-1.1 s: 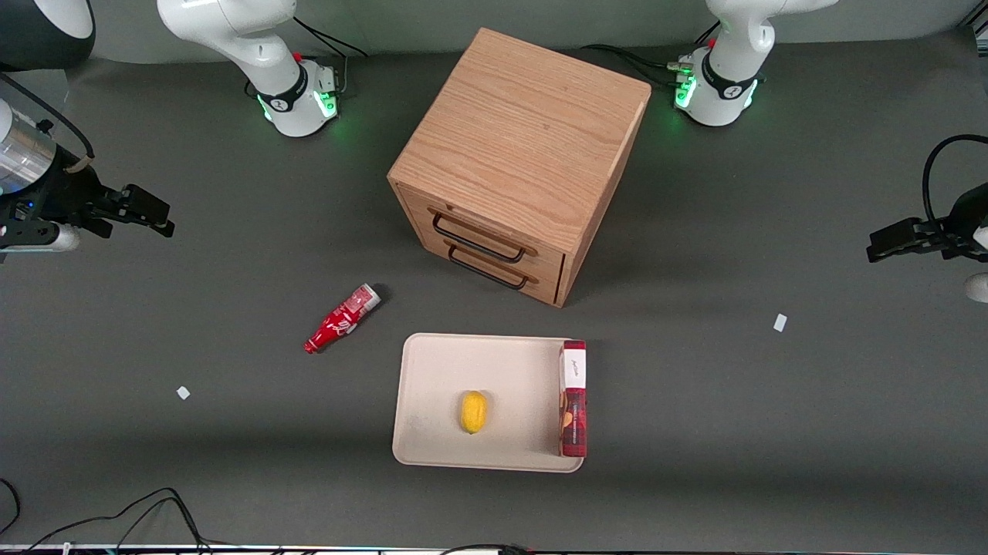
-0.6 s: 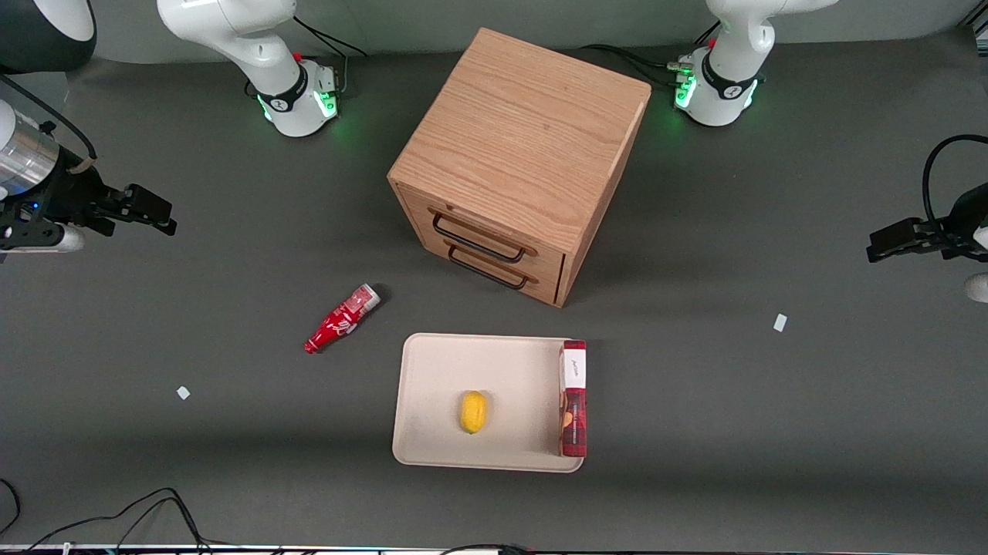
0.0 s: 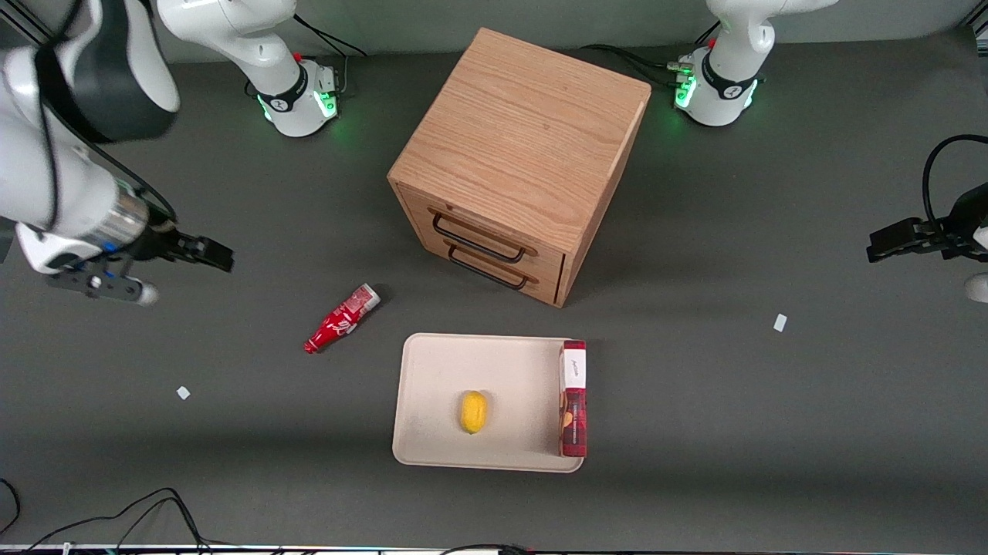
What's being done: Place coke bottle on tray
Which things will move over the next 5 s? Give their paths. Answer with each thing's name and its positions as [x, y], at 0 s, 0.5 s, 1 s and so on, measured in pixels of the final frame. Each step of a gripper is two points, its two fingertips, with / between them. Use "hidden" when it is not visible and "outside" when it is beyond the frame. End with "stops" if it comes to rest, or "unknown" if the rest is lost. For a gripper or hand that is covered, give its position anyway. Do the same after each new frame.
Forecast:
red coke bottle: [344, 318] [344, 318] [344, 318] [344, 318] [334, 318] [324, 319] [313, 319] [291, 327] [348, 366] [398, 406] [426, 413]
gripper: [177, 256]/[228, 266] [262, 294]/[300, 318] [315, 307]/[344, 335] [326, 309]/[353, 335] [336, 310]/[360, 335] [342, 316]/[357, 332] [310, 315]/[331, 328] [271, 322]/[301, 328] [344, 373]/[375, 372] [391, 408]/[417, 407] [407, 412]/[435, 411]

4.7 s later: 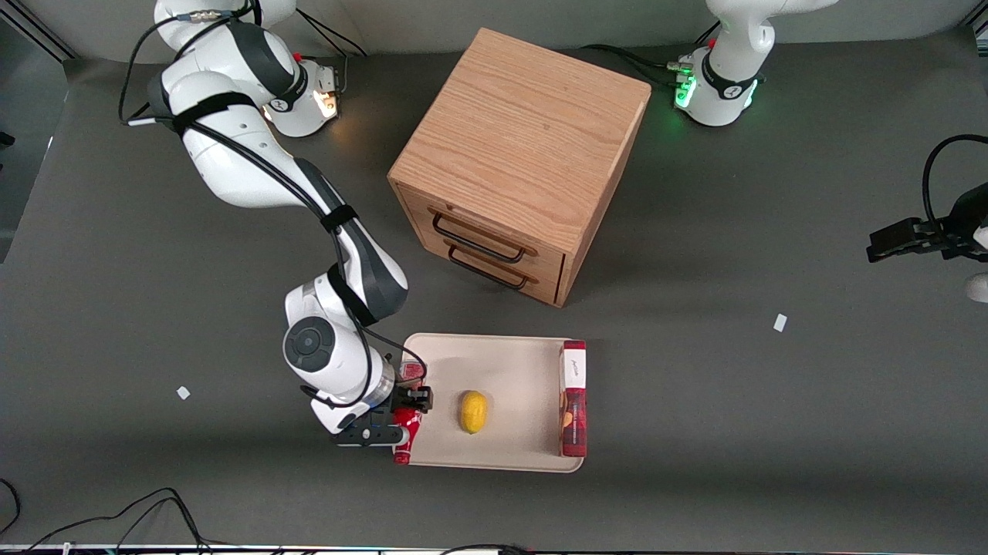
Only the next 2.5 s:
red coke bottle: [408, 410] [440, 415] [449, 415] [446, 415] [442, 415] [437, 415]
gripper: [400, 410]/[426, 409] [406, 412]/[437, 411] [404, 414]/[439, 413] [342, 414]/[388, 413] [226, 351]/[279, 351] [155, 261]/[208, 266]

